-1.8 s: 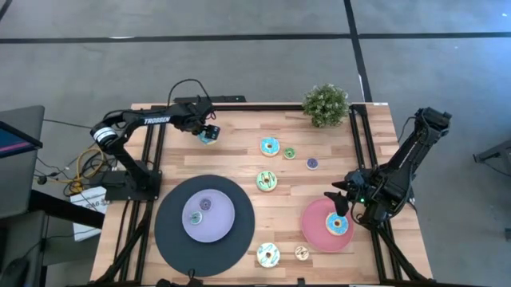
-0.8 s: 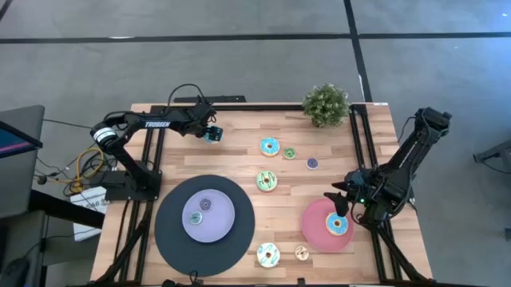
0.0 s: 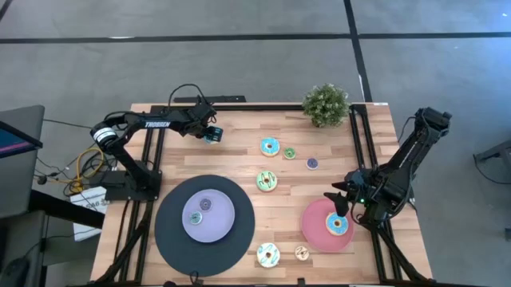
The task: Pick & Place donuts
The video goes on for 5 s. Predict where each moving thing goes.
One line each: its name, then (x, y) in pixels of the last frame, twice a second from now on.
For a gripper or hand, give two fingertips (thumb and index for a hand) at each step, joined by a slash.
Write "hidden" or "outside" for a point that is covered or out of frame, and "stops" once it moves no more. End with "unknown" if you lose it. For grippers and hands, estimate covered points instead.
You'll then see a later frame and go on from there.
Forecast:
blue donut with dark drizzle: (211, 136) (213, 139) (237, 156) (266, 176) (291, 194) (307, 207) (318, 216) (317, 215) stops
robot's left gripper: (205, 133)/(212, 135) (209, 137)/(214, 138) (221, 143)/(225, 144) (260, 156)/(262, 160) (301, 190)/(302, 196) (319, 206)/(320, 212) (318, 204)/(318, 211) (317, 208)/(317, 214) (314, 205)/(315, 211) (312, 202)/(314, 211) (313, 197)/(315, 208)
robot's right gripper: (325, 194)/(331, 185) (325, 194)/(331, 185) (325, 194)/(331, 185) (325, 194)/(331, 185) (324, 181)/(332, 174) (325, 166)/(336, 160) (326, 161)/(336, 156) stops

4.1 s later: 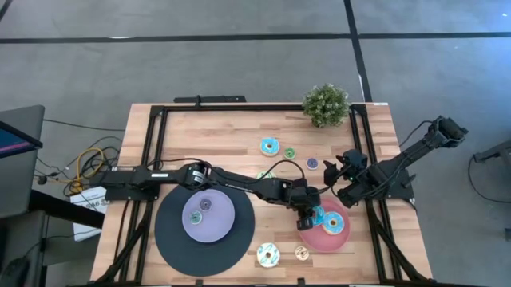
robot's left gripper: (313, 205)/(314, 211) (313, 202)/(314, 211) (312, 197)/(314, 208) (304, 201)/(303, 207) (276, 207)/(276, 207) (266, 210)/(266, 210) (233, 179)/(233, 179) (219, 164)/(219, 164) stops
robot's right gripper: (325, 161)/(335, 157) (324, 161)/(335, 157) (325, 161)/(335, 157) (325, 163)/(335, 158) (323, 167)/(334, 162) (320, 168)/(330, 164) (317, 170)/(327, 165) (312, 169)/(322, 164) (312, 164)/(323, 160) (314, 166)/(324, 160) (311, 167)/(327, 160)

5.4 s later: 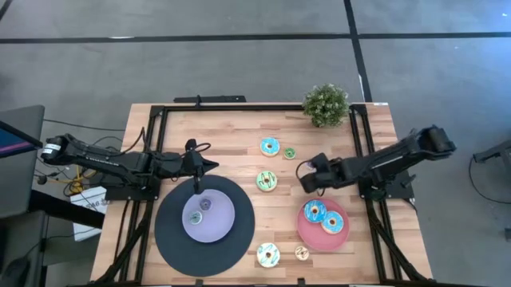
small purple donut: (312, 163) (312, 163) (312, 163) (312, 163) (313, 163) (286, 173) (260, 185) (235, 197) (221, 203) stops
robot's right gripper: (305, 176)/(320, 168) (303, 172)/(319, 165) (307, 168)/(320, 164) (308, 168)/(319, 164) (309, 167)/(318, 164) (283, 181)/(288, 174) (240, 196)/(243, 186) (221, 216)/(222, 205) (222, 210)/(224, 197) (233, 204)/(235, 190) (270, 193)/(277, 181)

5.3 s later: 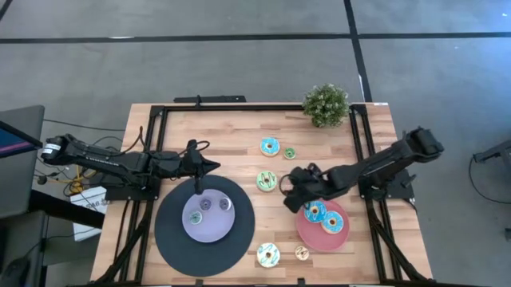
large green donut: (267, 181) (267, 181) (267, 181) (267, 181) (267, 181) (285, 200) (303, 219) (317, 235) stops
robot's right gripper: (285, 191)/(293, 180) (280, 187)/(288, 177) (270, 169)/(279, 160) (268, 178)/(276, 168) (267, 182)/(273, 175) (278, 195)/(281, 190) (317, 233)/(321, 229) (319, 234)/(324, 230) (320, 233)/(324, 229) (318, 234)/(329, 226) (324, 220)/(335, 213)

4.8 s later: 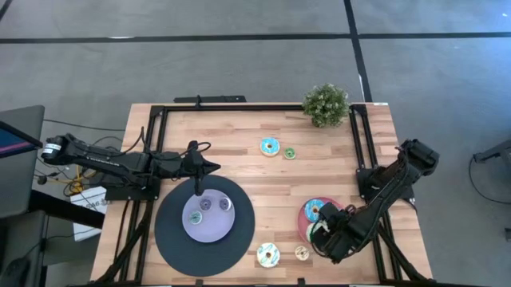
robot's right gripper: (322, 229)/(332, 221) (323, 215)/(330, 210) (320, 213)/(323, 210) (321, 214)/(324, 211) (320, 211)/(325, 207) (330, 222)/(339, 215) (337, 219)/(346, 215) (336, 219)/(342, 216) stops

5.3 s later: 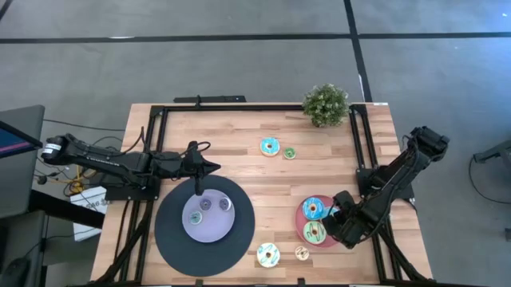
hand on the left: outside outside outside outside (431, 145)/(426, 149) (374, 90)/(372, 95) (310, 56)/(312, 62) (271, 37)/(274, 41) outside outside outside
robot's right gripper: (338, 218)/(341, 216) (336, 217)/(341, 214) (334, 219)/(339, 217) (336, 218)/(337, 218) (338, 217)/(338, 217) (339, 218)/(339, 218) (339, 218)/(339, 218) (338, 219)/(338, 219) (336, 220)/(339, 218) (335, 221)/(340, 219) (343, 213)/(350, 208)

